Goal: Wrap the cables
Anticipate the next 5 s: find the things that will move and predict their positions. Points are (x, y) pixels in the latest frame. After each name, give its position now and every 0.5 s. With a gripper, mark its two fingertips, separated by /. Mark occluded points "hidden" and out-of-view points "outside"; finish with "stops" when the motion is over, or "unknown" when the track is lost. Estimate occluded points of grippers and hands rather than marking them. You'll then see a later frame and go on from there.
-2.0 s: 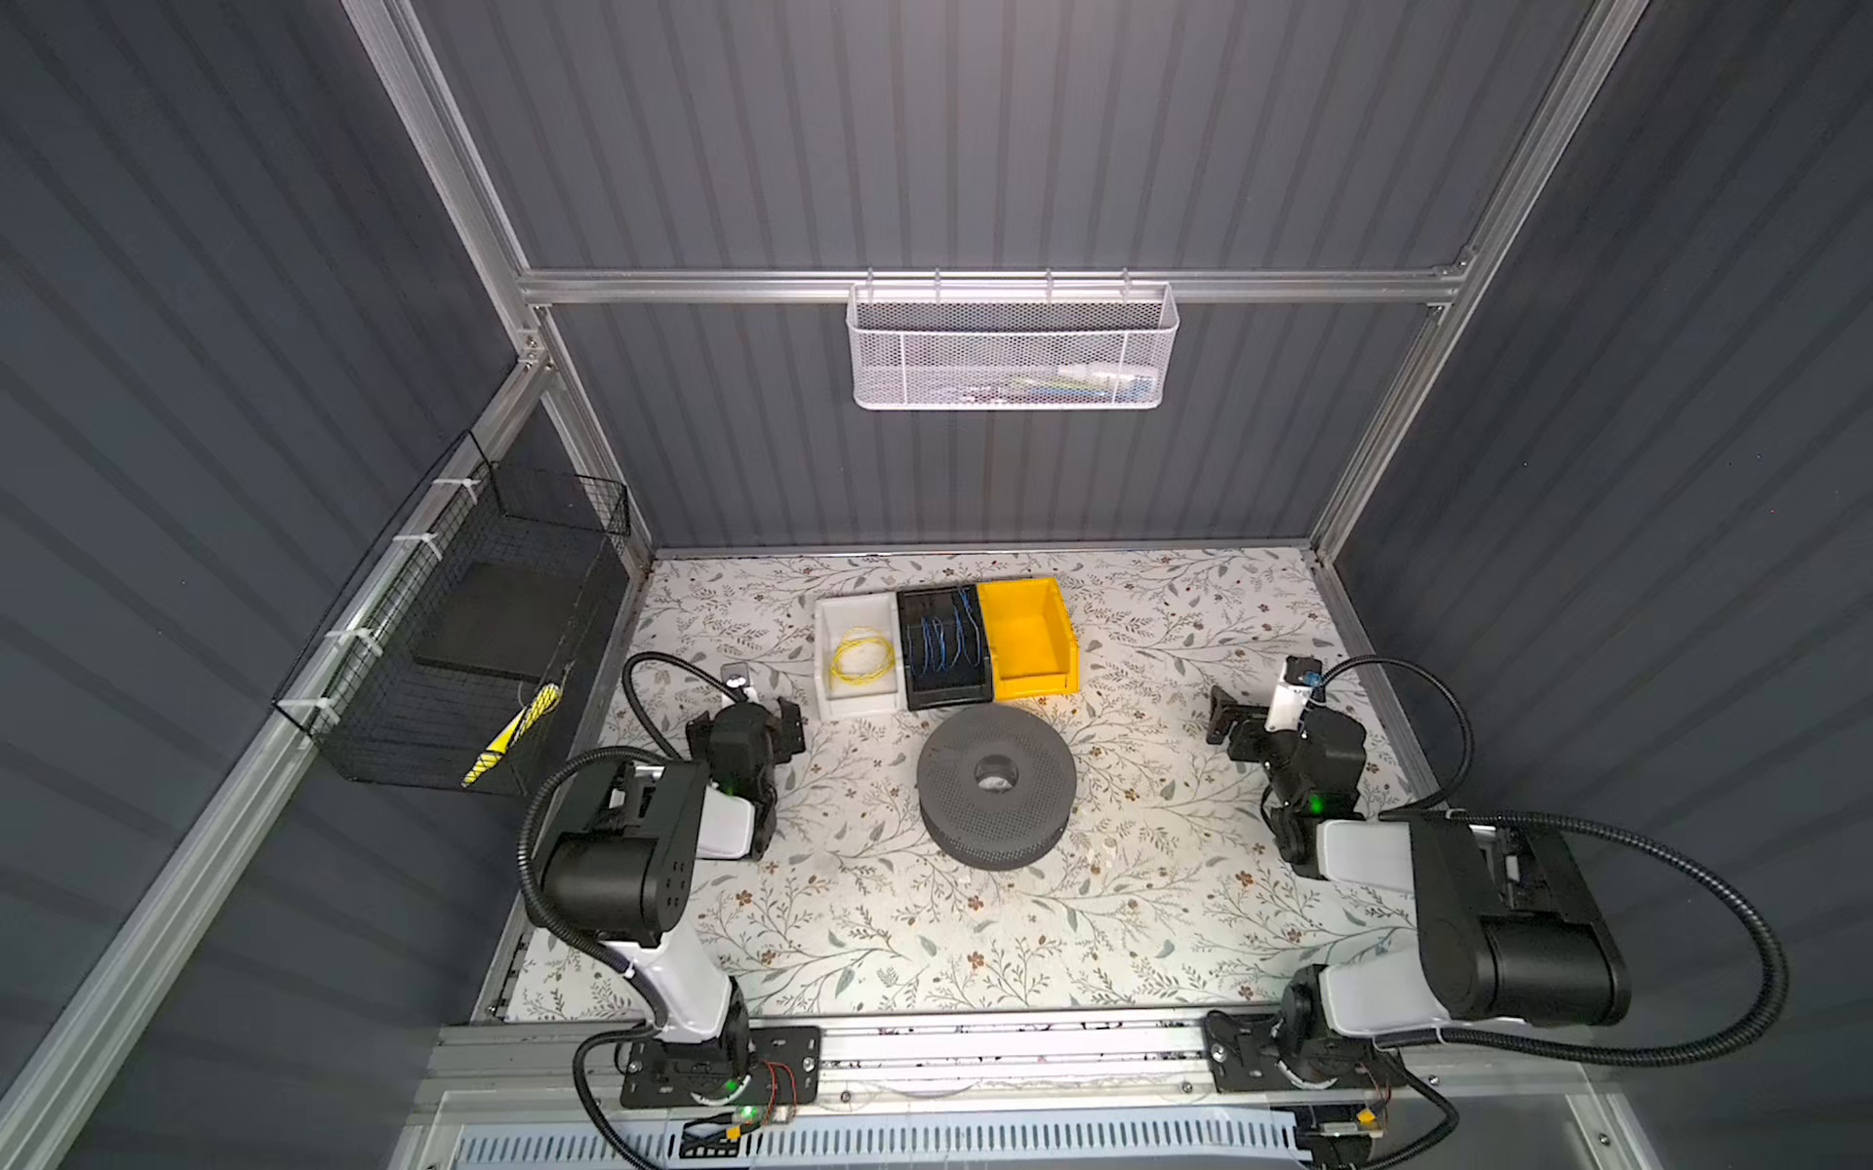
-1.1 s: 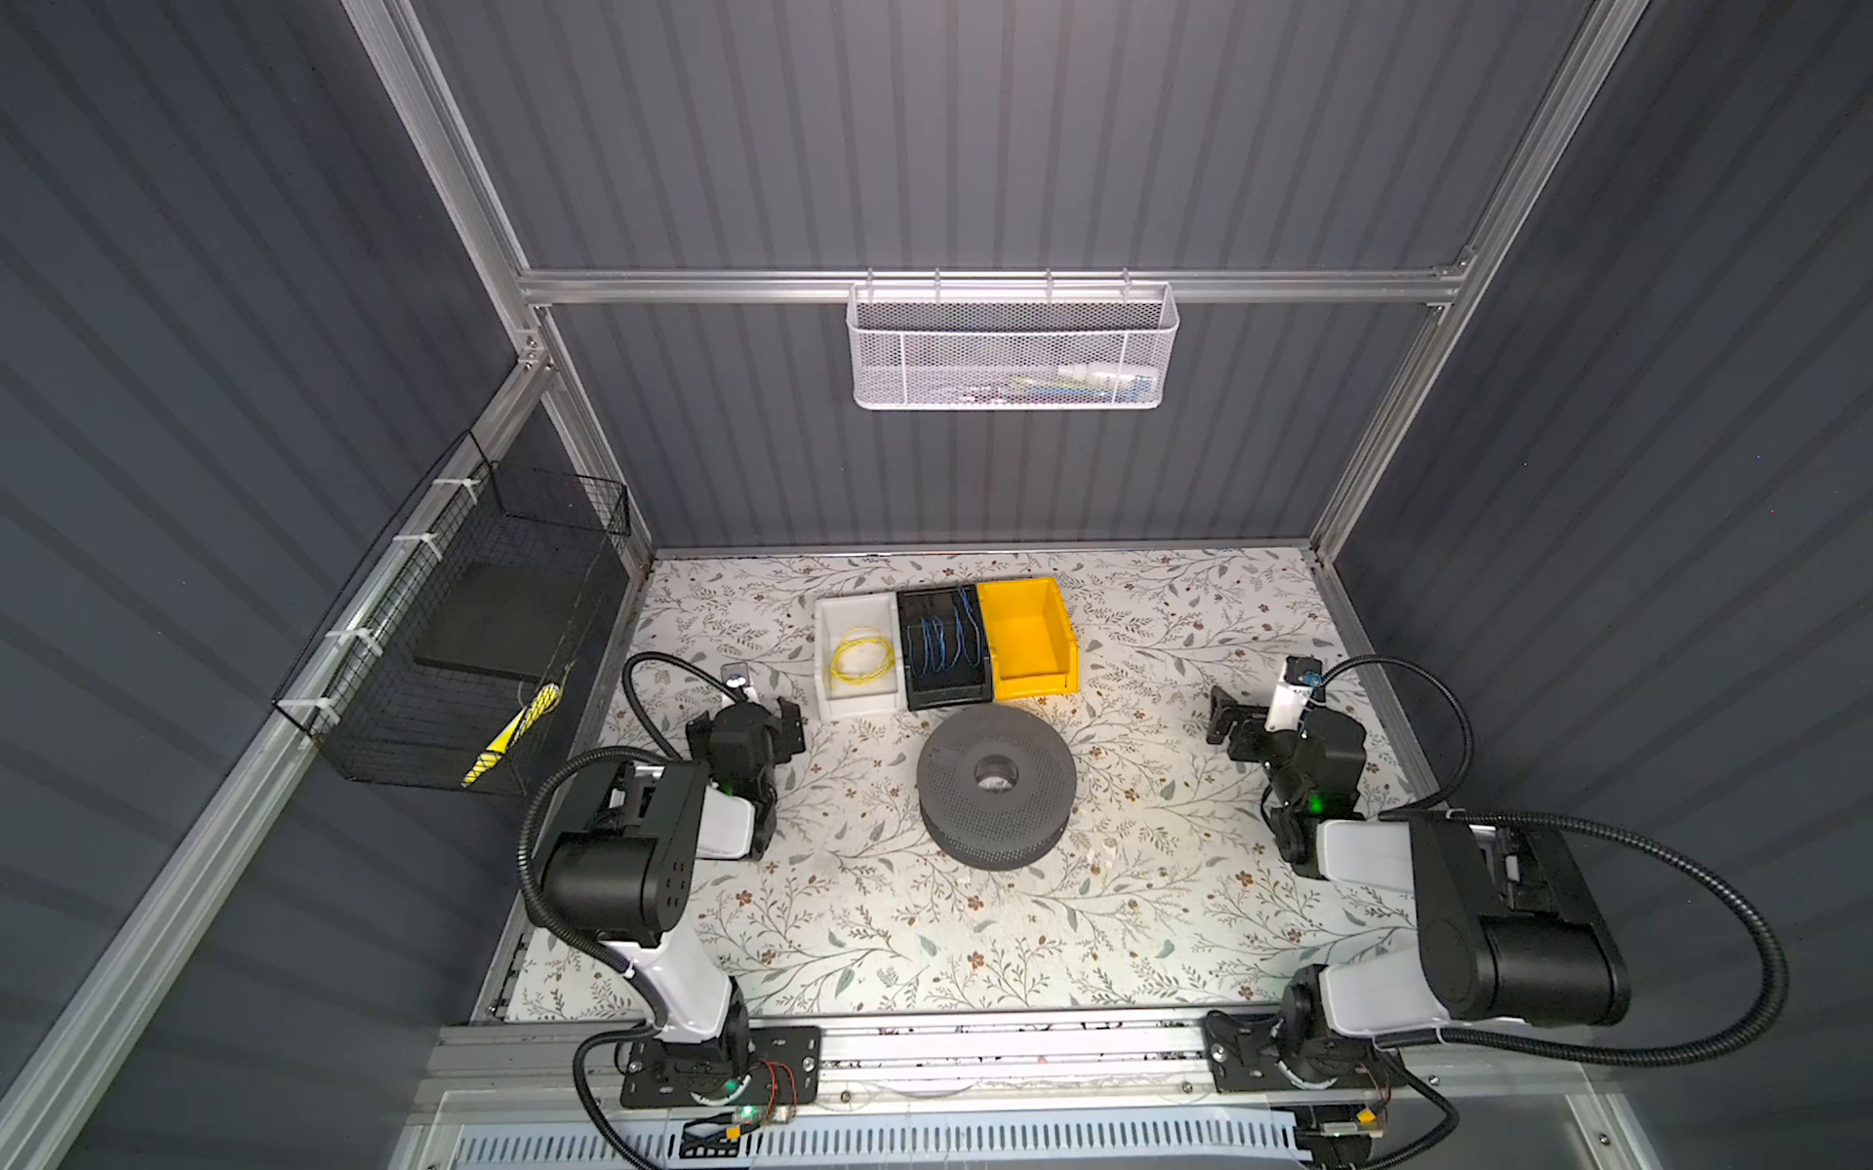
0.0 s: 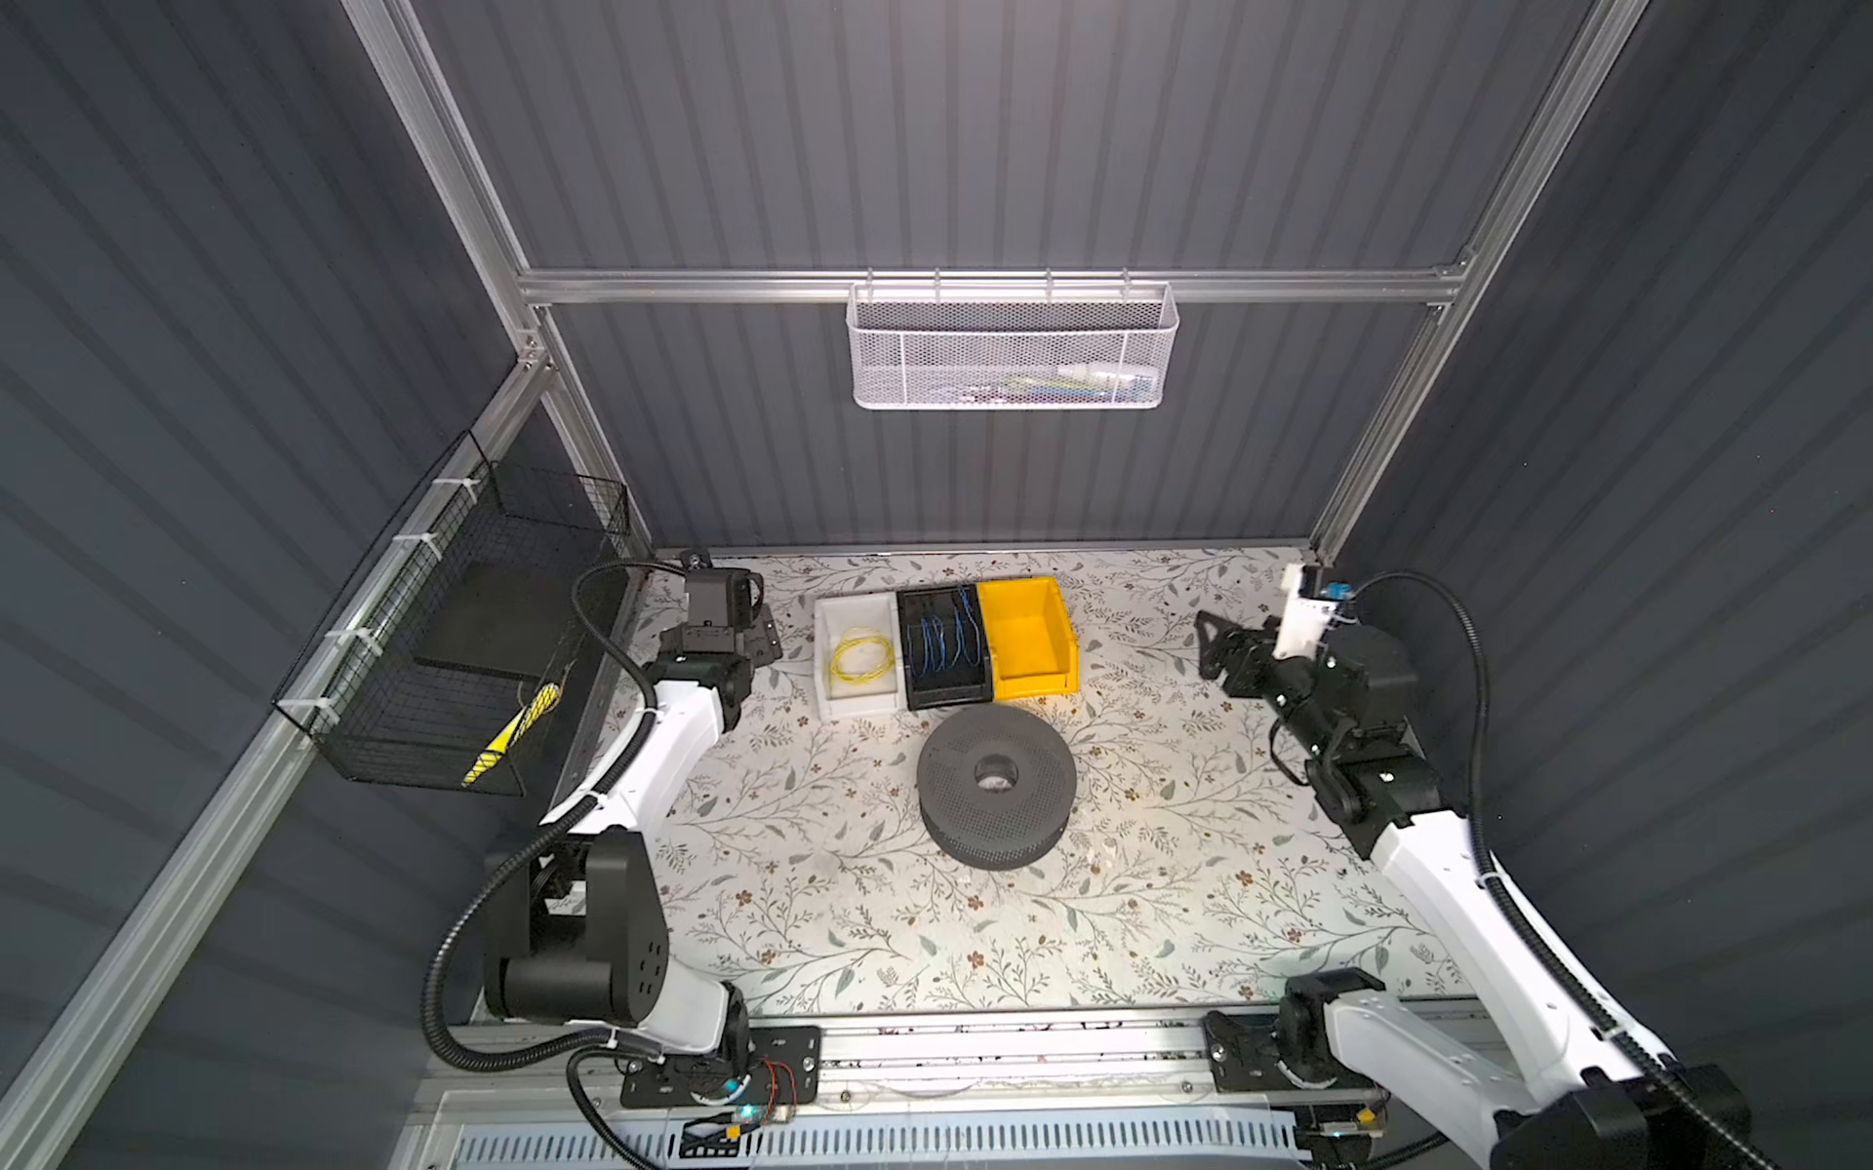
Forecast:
robot's left gripper: (694, 642)/(754, 626) (825, 626)/(872, 621) (851, 671)/(888, 669) (854, 663)/(890, 665) (867, 673)/(885, 674) (873, 670)/(874, 670) (864, 632)/(865, 632) (861, 665)/(890, 672) (862, 672)/(886, 680) (874, 674)/(875, 674) (865, 625)/(867, 626)
robot's right gripper: (1206, 614)/(1269, 618) (1123, 684)/(1172, 678) (1113, 688)/(1155, 681) stops

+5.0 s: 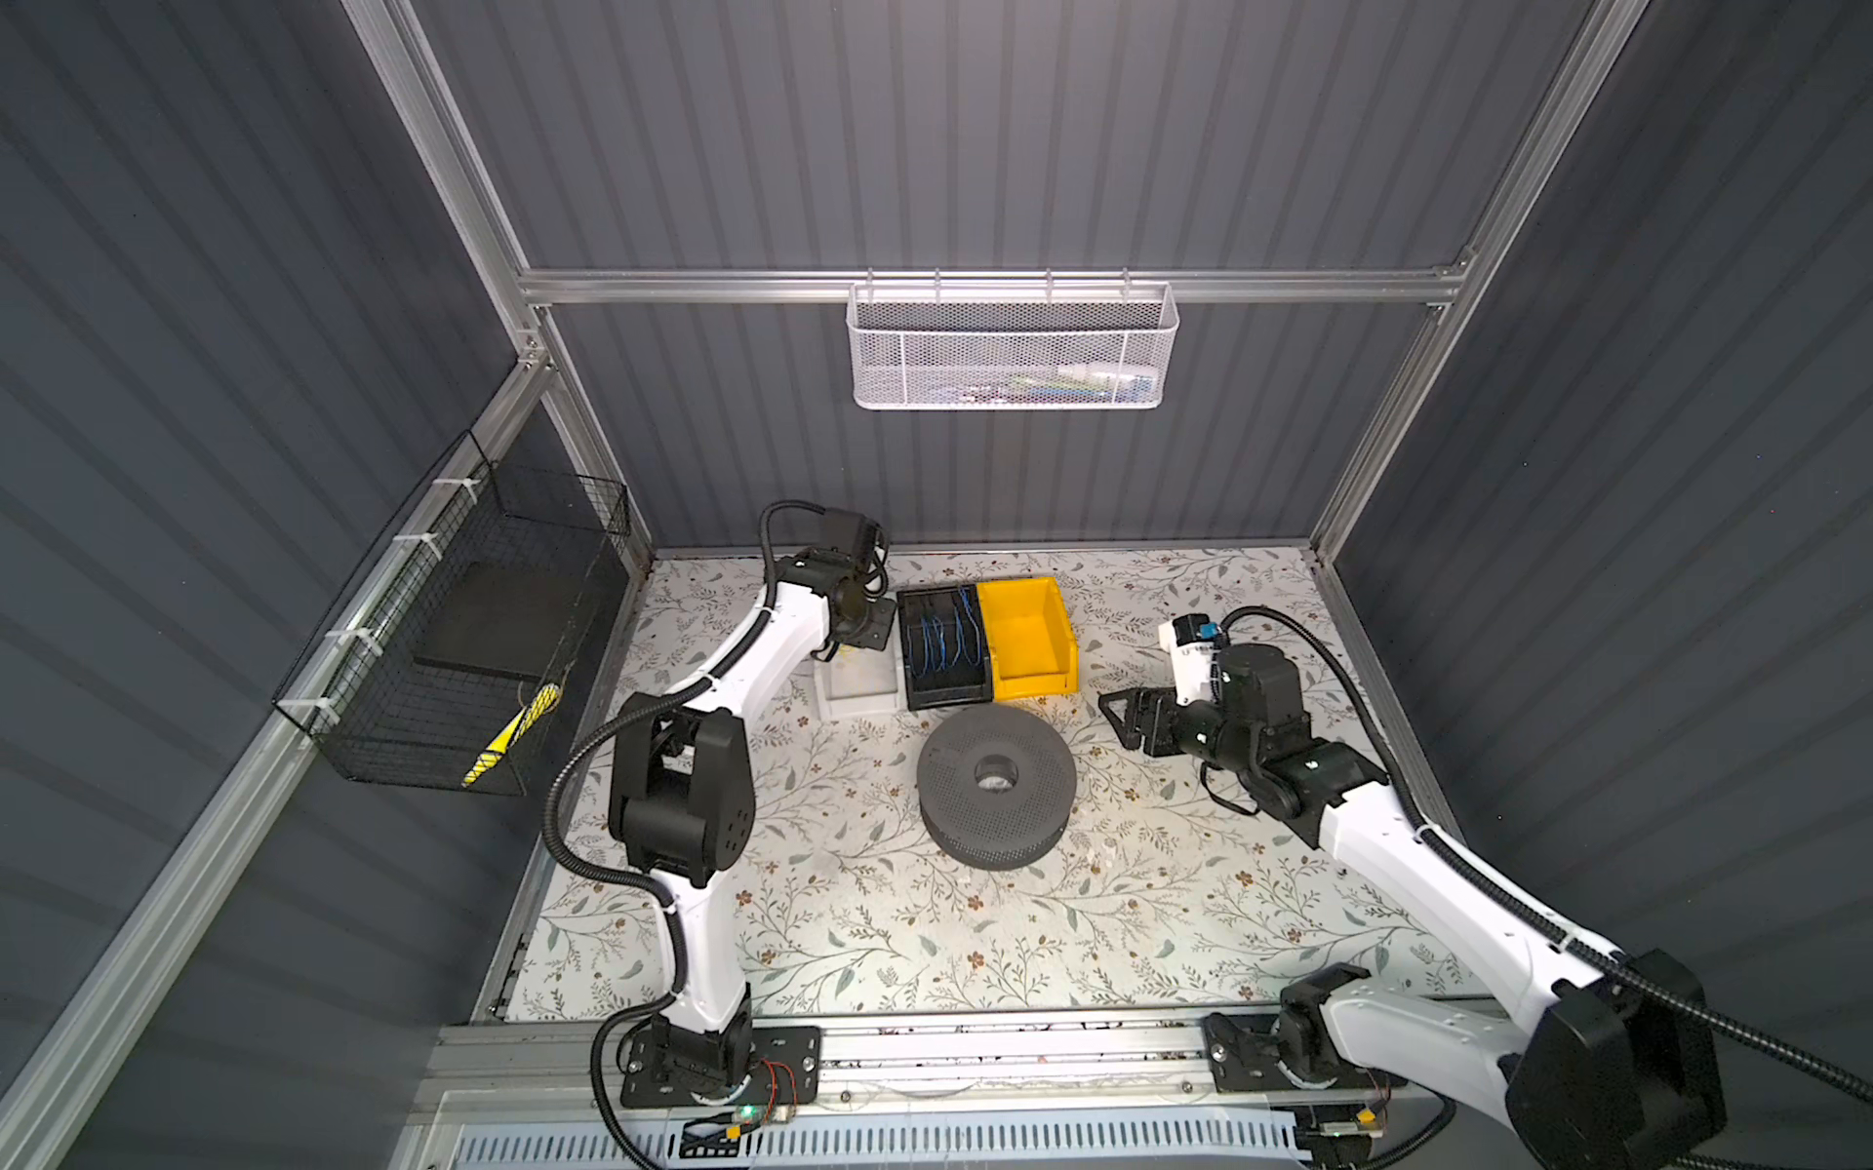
yellow cable: hidden hidden (957, 594) (1001, 621) (1018, 635) (1016, 635) (1016, 635) (1029, 626) (1064, 604) (1086, 597) (1096, 623)
robot's left gripper: (866, 628)/(868, 628) (875, 592)/(877, 592) (949, 593)/(950, 593) (986, 631)/(987, 631) (1005, 644)/(1005, 643) (1003, 644)/(1003, 644) (1002, 646)/(1002, 645) (998, 650)/(999, 650) (937, 608)/(938, 607) (855, 574)/(856, 573) (807, 593)/(808, 592)
robot's right gripper: (1101, 694)/(1143, 691) (1094, 661)/(1131, 655) (1082, 653)/(1109, 645) (1059, 654)/(1074, 641) (1045, 635)/(1049, 632) (1049, 635)/(1057, 626) (1035, 641)/(1039, 637) (1053, 629)/(1053, 629) (1188, 618)/(1188, 618) (1297, 660)/(1297, 660) (1345, 694)/(1345, 694)

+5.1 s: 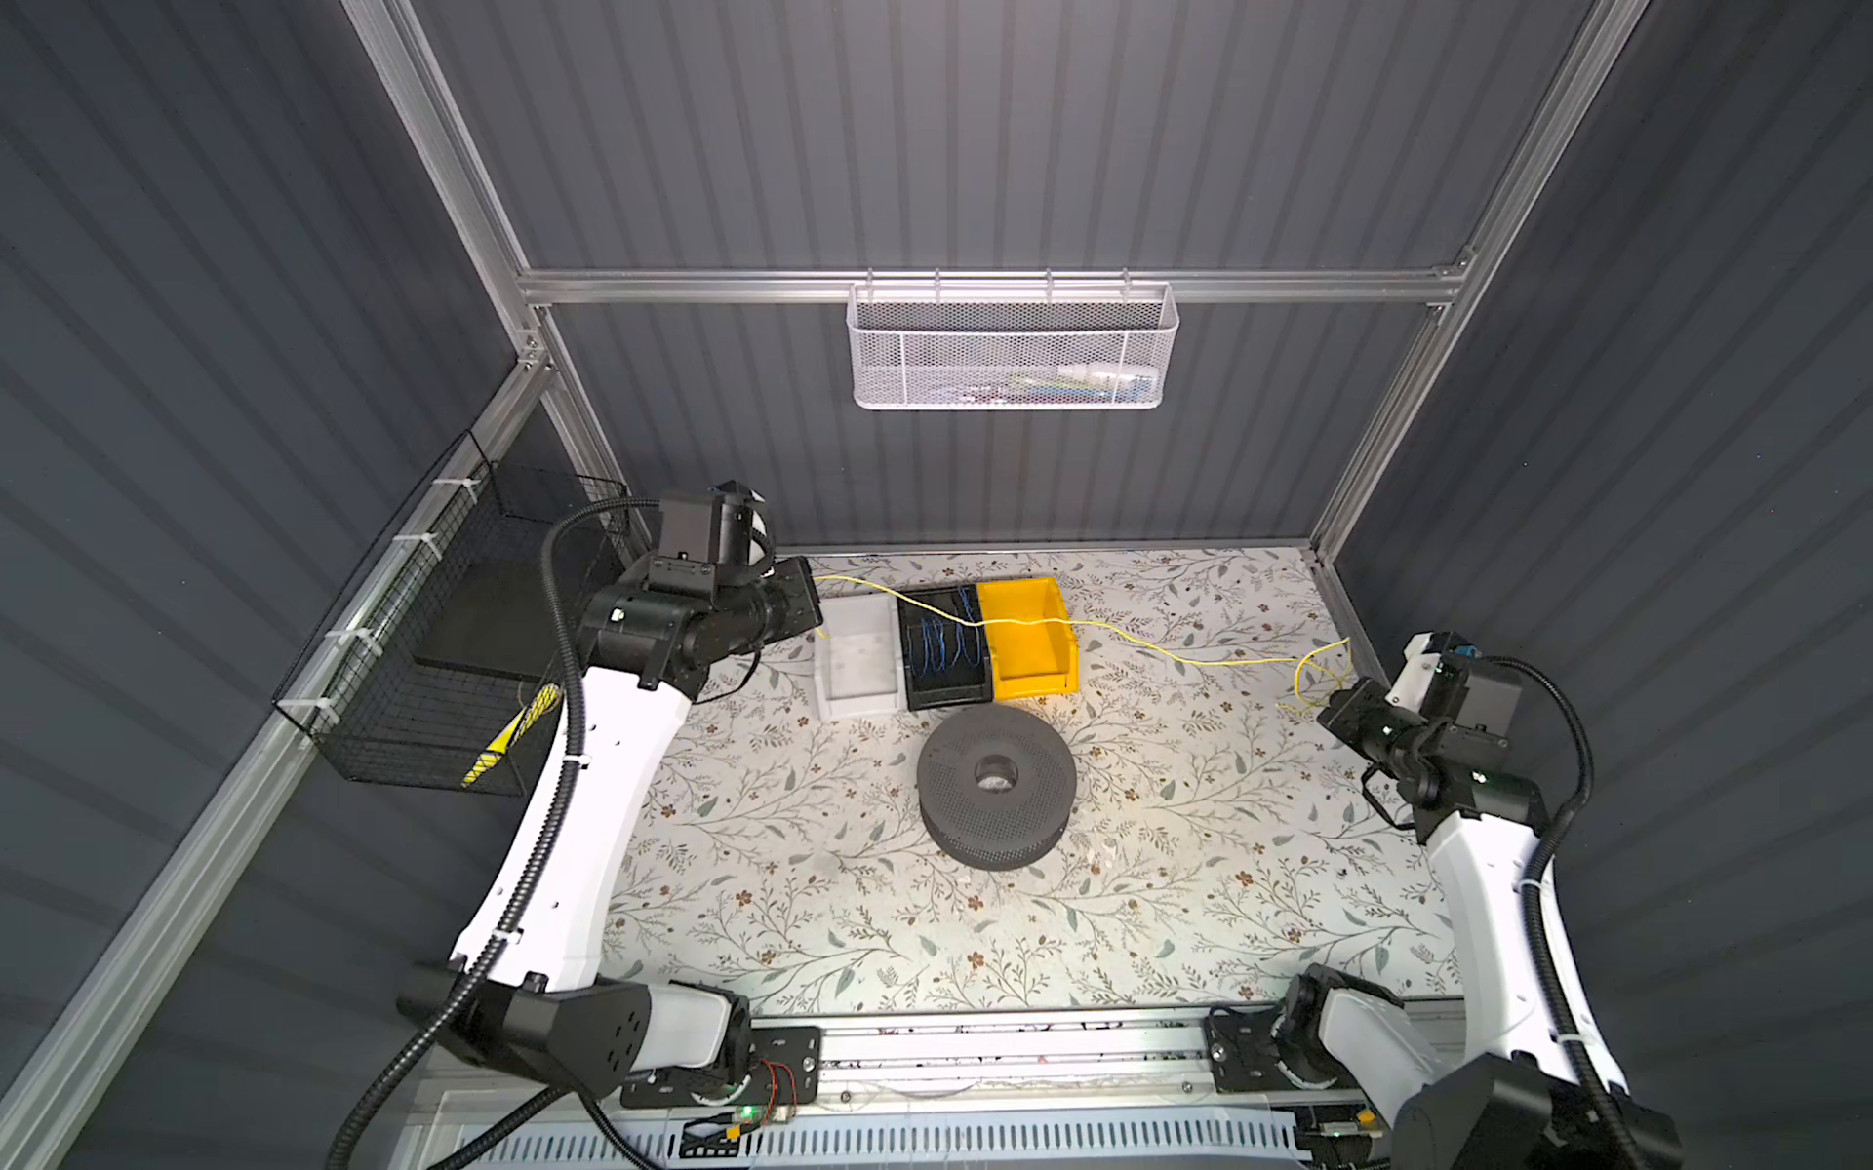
yellow cable: (1097, 629) (973, 683) (972, 630) (997, 633) (1010, 684) (1010, 687) (1016, 690) (1021, 700) (1032, 713) (1037, 711) (1036, 689)
robot's left gripper: (802, 597)/(804, 596) (724, 573)/(726, 572) (817, 533)/(819, 533) (861, 524)/(863, 523) (869, 565)/(870, 565) (864, 569)/(866, 569) (860, 574)/(861, 574) (858, 579)/(859, 578) (837, 646)/(849, 642) (786, 693)/(837, 681) (764, 716)/(830, 705)
robot's right gripper: (1344, 695)/(1344, 695) (1379, 727)/(1379, 727) (1321, 681)/(1328, 686) (1210, 680)/(1236, 703) (1168, 718)/(1191, 739) (1188, 735)/(1216, 753) (1182, 772)/(1196, 783) (1186, 772)/(1186, 772) (1206, 707)/(1206, 708) (1198, 705)/(1198, 705) (1234, 637)/(1234, 637)

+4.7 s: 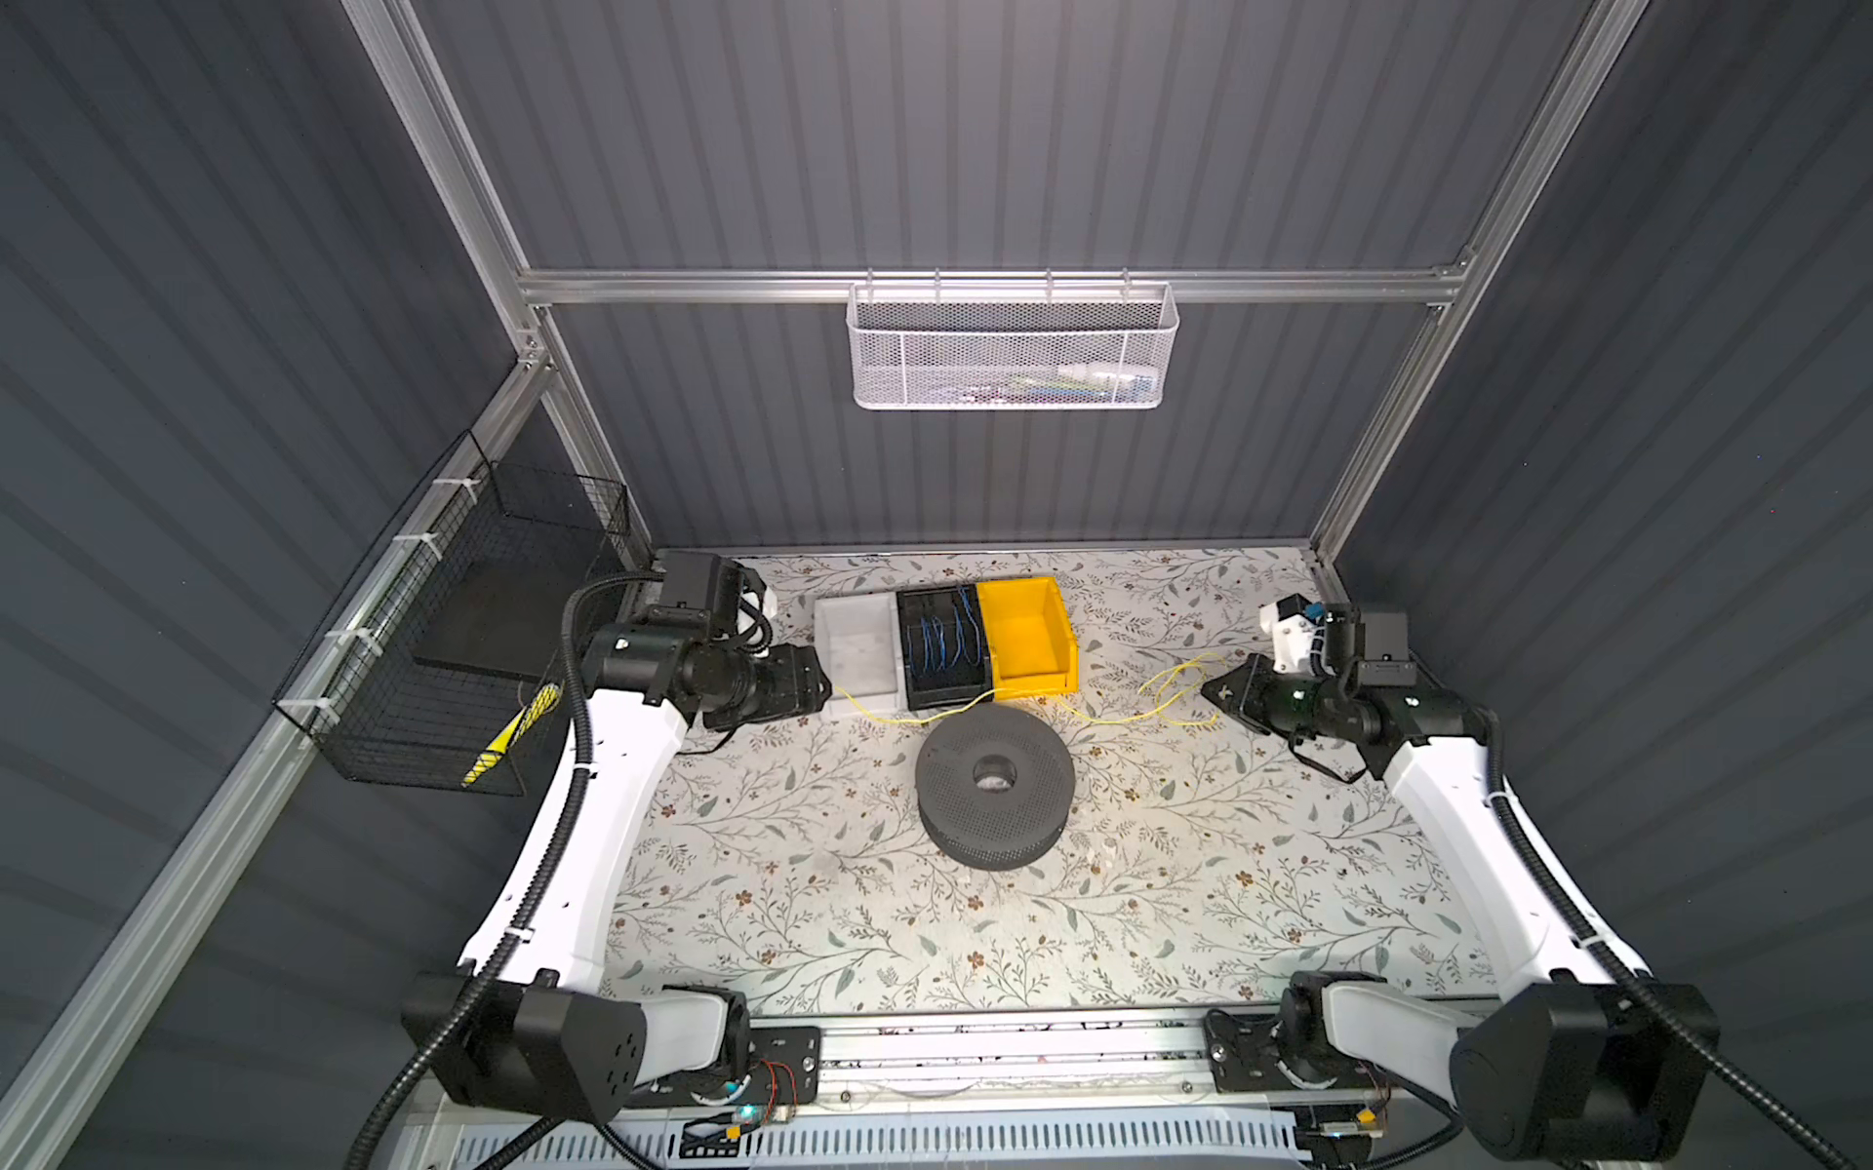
yellow cable: (1039, 705) (1034, 678) (1010, 717) (994, 749) (998, 717) (1004, 708) (1013, 720) (1045, 674) (1081, 642) stops
robot's left gripper: (774, 704)/(831, 692) (760, 714)/(827, 704) (926, 631)/(970, 640) (1082, 678)/(1117, 702) (1111, 669)/(1140, 692) (1108, 671)/(1129, 687) (1115, 675)/(1116, 675) (1066, 659)/(1068, 661) (1050, 663)/(1051, 664) (1049, 651)/(1051, 652) (1033, 656)/(1034, 658)
robot's right gripper: (1205, 684)/(1205, 685) (1236, 612)/(1236, 613) (1177, 639)/(1177, 639) (1149, 649)/(1150, 649) (1154, 636)/(1154, 636) (1172, 621)/(1172, 621) (1174, 620)/(1175, 620) (1238, 629)/(1238, 629) (1353, 633)/(1354, 634) (1349, 637)/(1358, 650) (1286, 603)/(1325, 614)

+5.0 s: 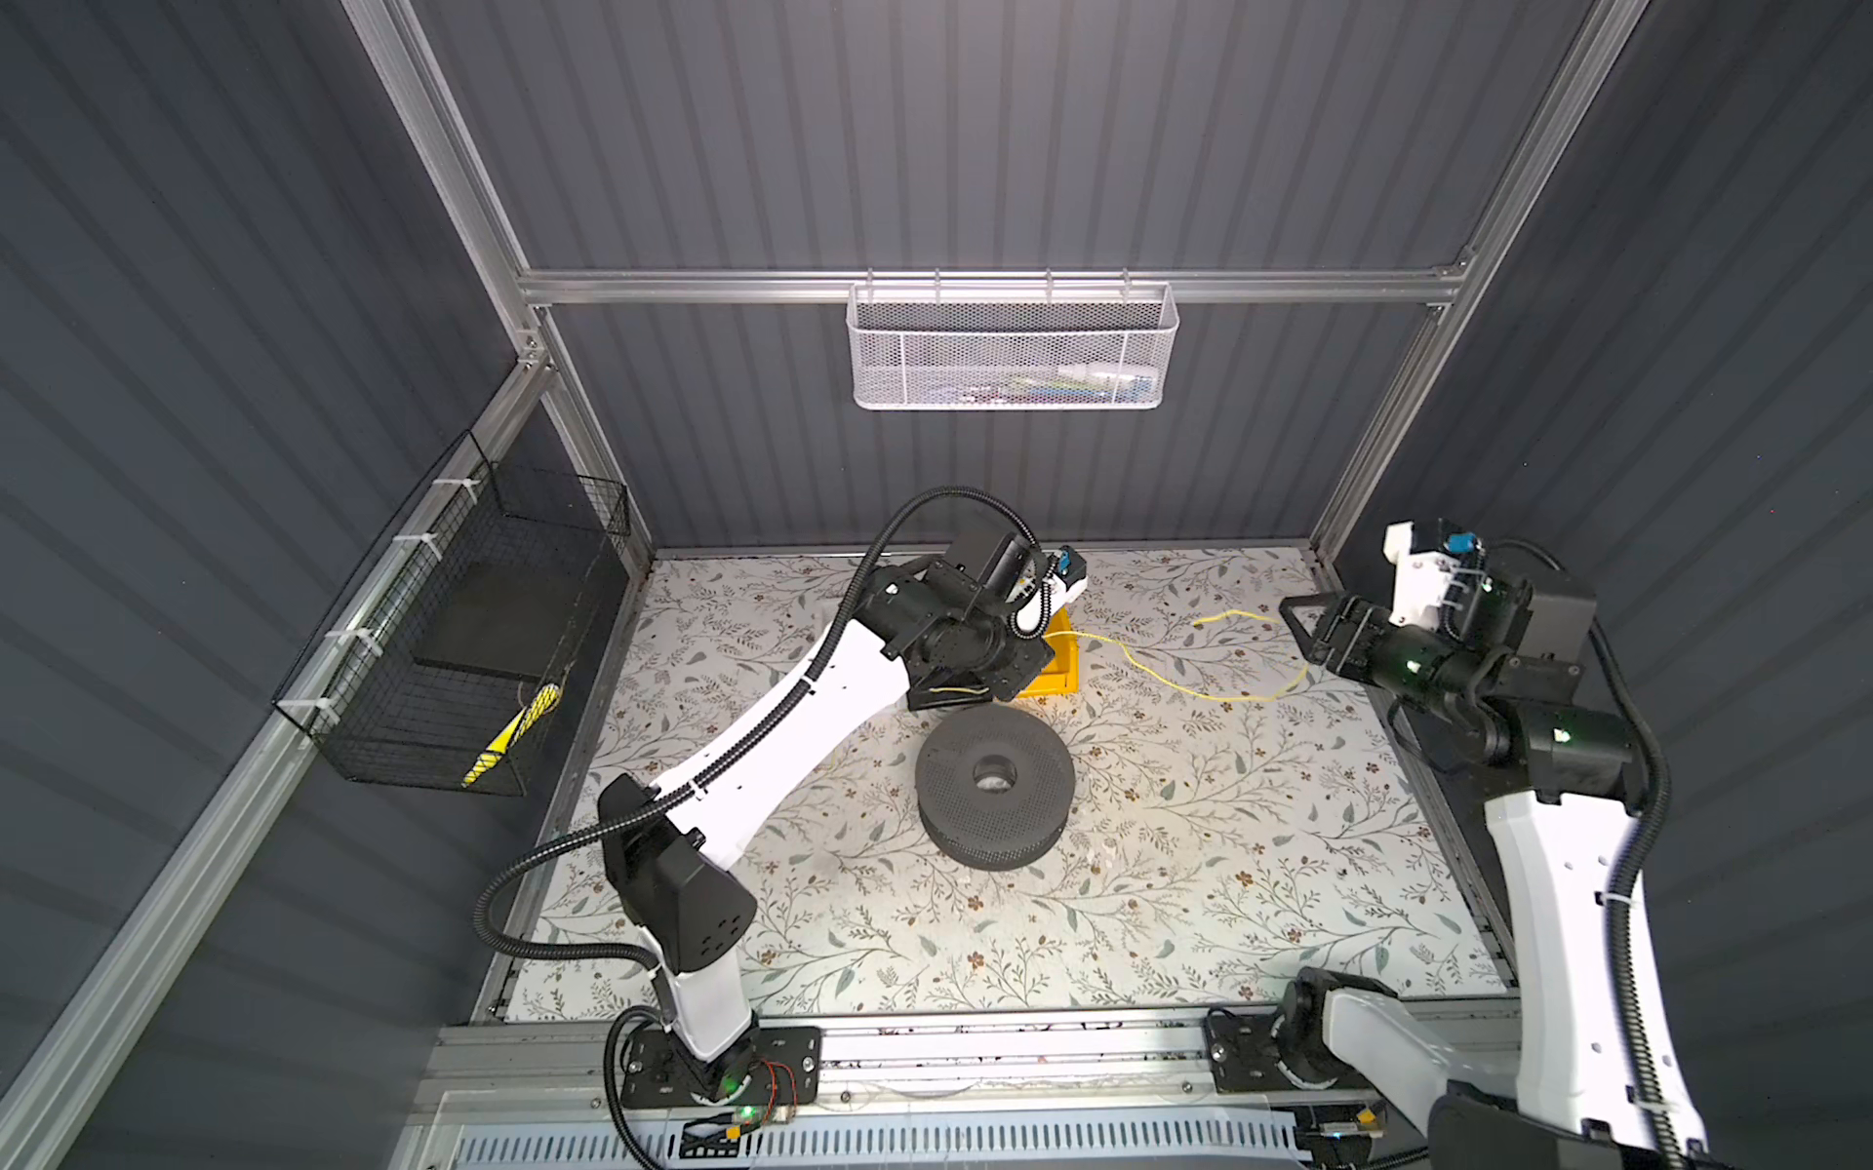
yellow cable: (1083, 638) (1088, 684) (1087, 696) (1084, 696) (1080, 695) (1075, 691) (1119, 688) (1135, 679) (1147, 670) (1118, 645) (1089, 619)
robot's left gripper: (1033, 656)/(1034, 658) (1025, 688)/(1026, 690) (1006, 683)/(1007, 684) (1001, 681)/(1002, 682) (996, 675)/(997, 677) (990, 682)/(991, 684) (979, 724)/(980, 725) (972, 722)/(973, 724) (982, 721)/(983, 723) (996, 703)/(997, 704) (1025, 662)/(1026, 663)
robot's right gripper: (1286, 603)/(1325, 614) (1161, 623)/(1221, 603) (1144, 671)/(1198, 653) (1159, 672)/(1200, 660) (1165, 673)/(1196, 665) (1201, 663)/(1201, 663) (1359, 554)/(1360, 554) (1369, 582)/(1370, 582) (1389, 578)/(1389, 578) (1377, 590)/(1381, 595) (1352, 585)/(1388, 621)

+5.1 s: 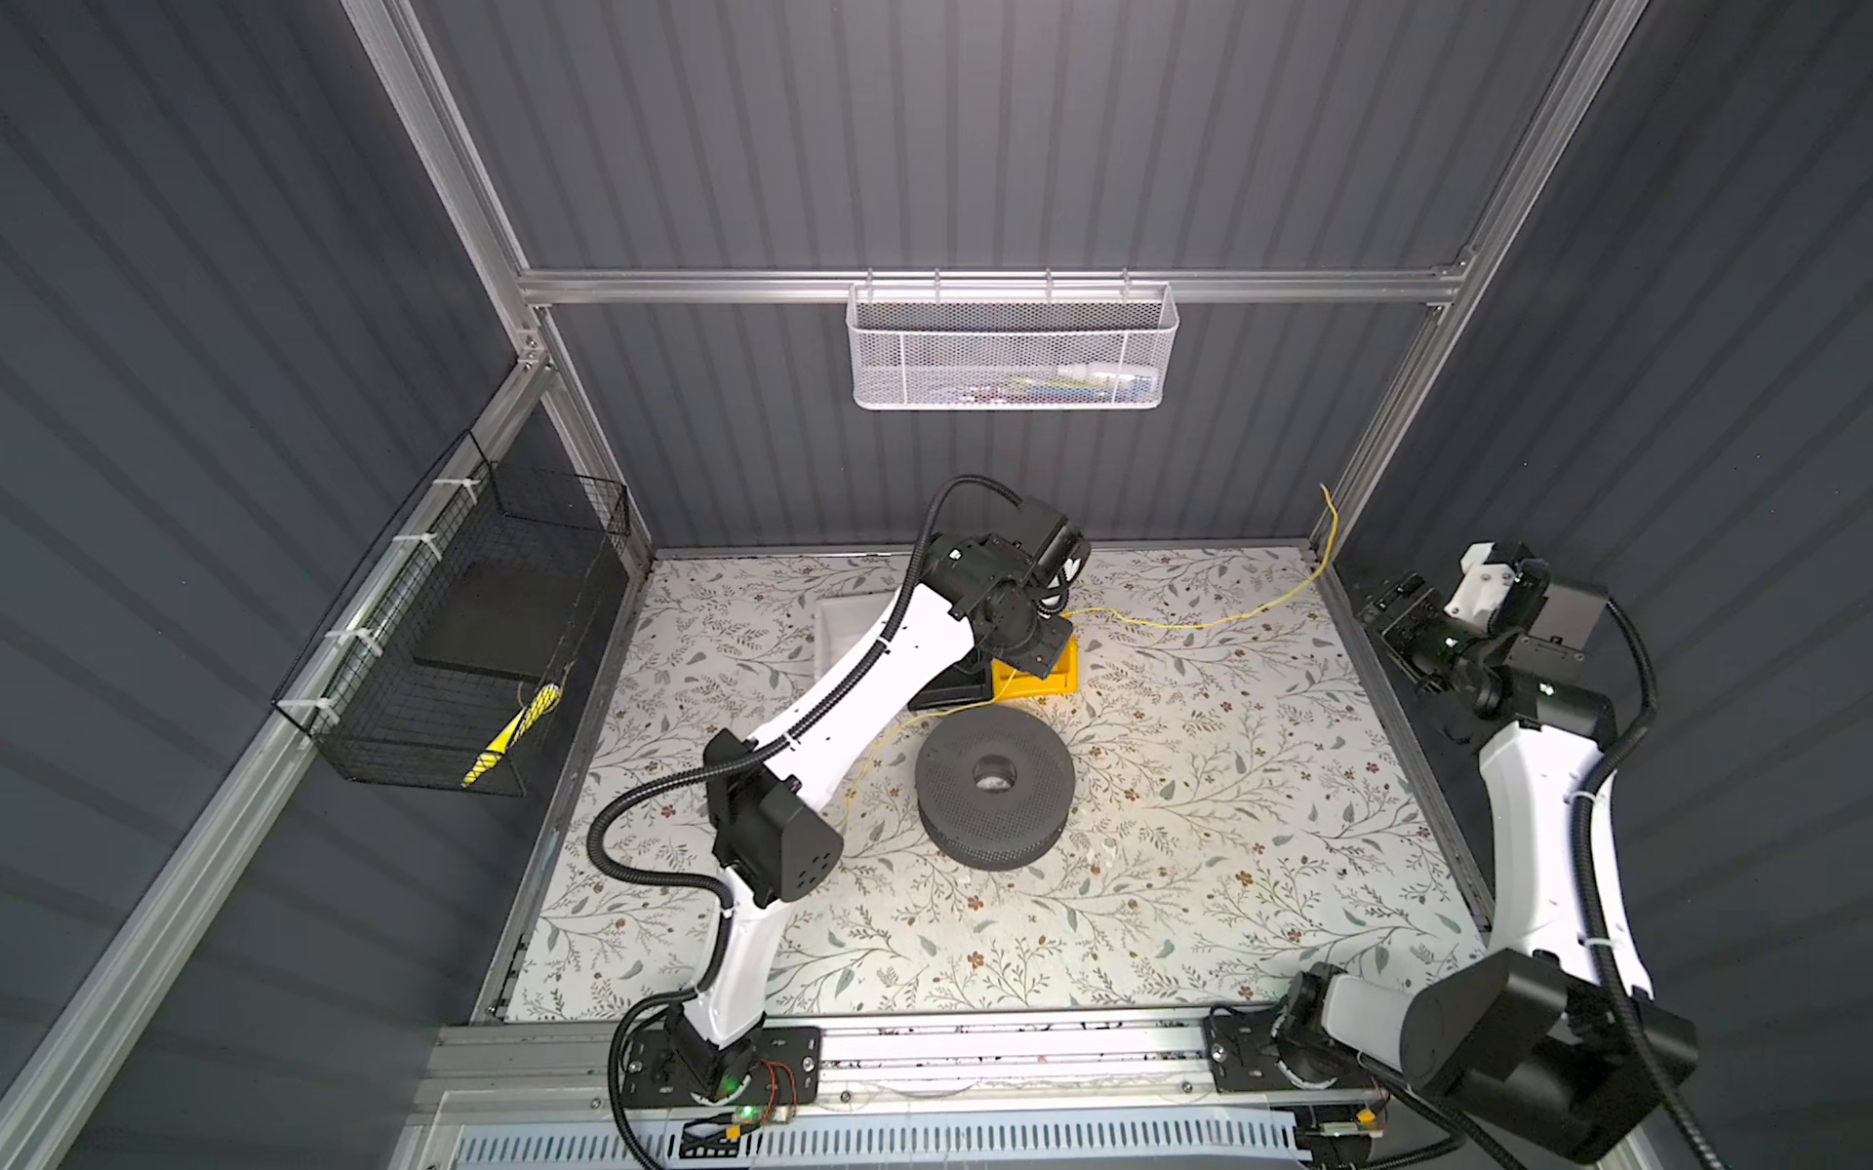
yellow cable: (1083, 614) (1070, 631) (1071, 646) (1085, 649) (1088, 654) (1085, 686) (1063, 720) (1047, 730) (1040, 728) stops
robot's left gripper: (1034, 650)/(1036, 651) (1055, 658)/(1057, 659) (1090, 638)/(1092, 639) (1105, 642)/(1107, 642) (1118, 654)/(1120, 654) (1119, 658)/(1125, 658) (1068, 644)/(1120, 646) (972, 690)/(1022, 705) (936, 741)/(986, 762) (971, 760)/(1013, 779) (1007, 780)/(1028, 788)
robot's right gripper: (1355, 584)/(1394, 622) (1258, 624)/(1299, 644) (1097, 740)/(1134, 738) (1042, 707)/(1080, 706) (1052, 689)/(1069, 689) (1064, 688)/(1064, 688) (1097, 678)/(1097, 678) (1134, 653)/(1134, 653) stops

